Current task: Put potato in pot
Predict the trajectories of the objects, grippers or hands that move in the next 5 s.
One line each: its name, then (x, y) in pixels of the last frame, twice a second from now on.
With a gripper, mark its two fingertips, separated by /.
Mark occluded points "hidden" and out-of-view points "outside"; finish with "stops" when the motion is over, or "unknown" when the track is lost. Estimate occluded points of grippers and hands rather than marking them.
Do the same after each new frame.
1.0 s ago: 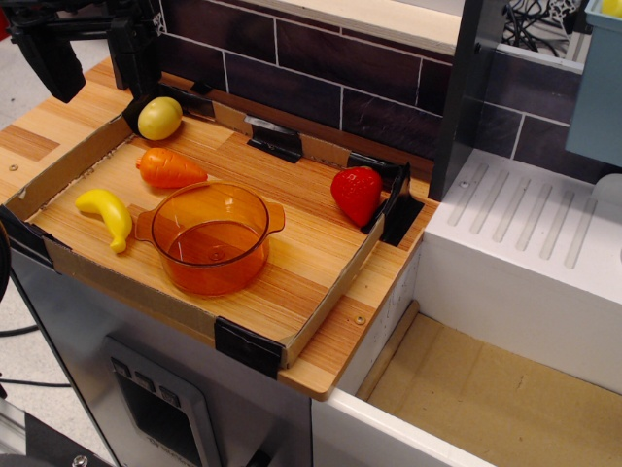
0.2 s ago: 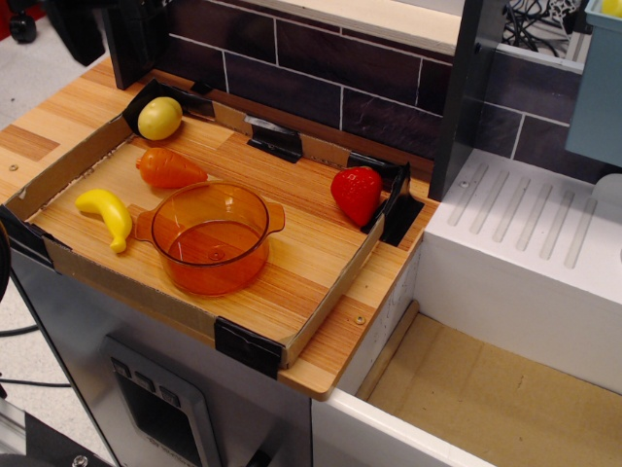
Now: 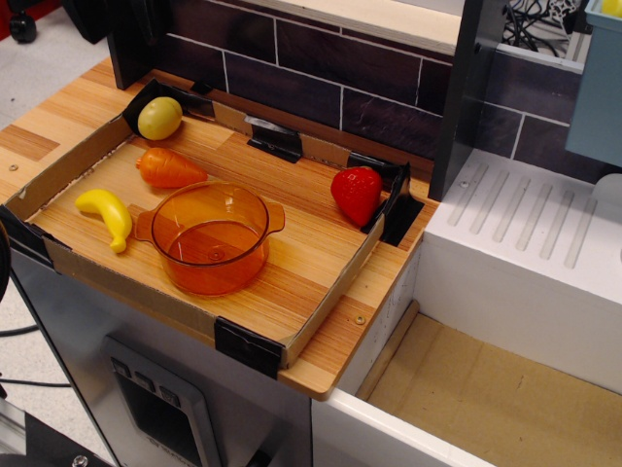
yellow toy potato: (159, 119) (159, 119) (159, 119) (159, 119) (163, 121) (171, 122) (174, 125) (160, 94) (140, 143) (197, 213) (202, 231)
black robot gripper: (95, 40)/(153, 42) (88, 54)/(139, 61) (113, 93)/(158, 101) (127, 93)/(172, 100) (144, 109)/(187, 118) (148, 131)/(189, 141) (150, 137)/(191, 146) (138, 108)/(178, 117) (112, 161)/(151, 174) (152, 169)/(201, 187) (157, 156)/(210, 174)

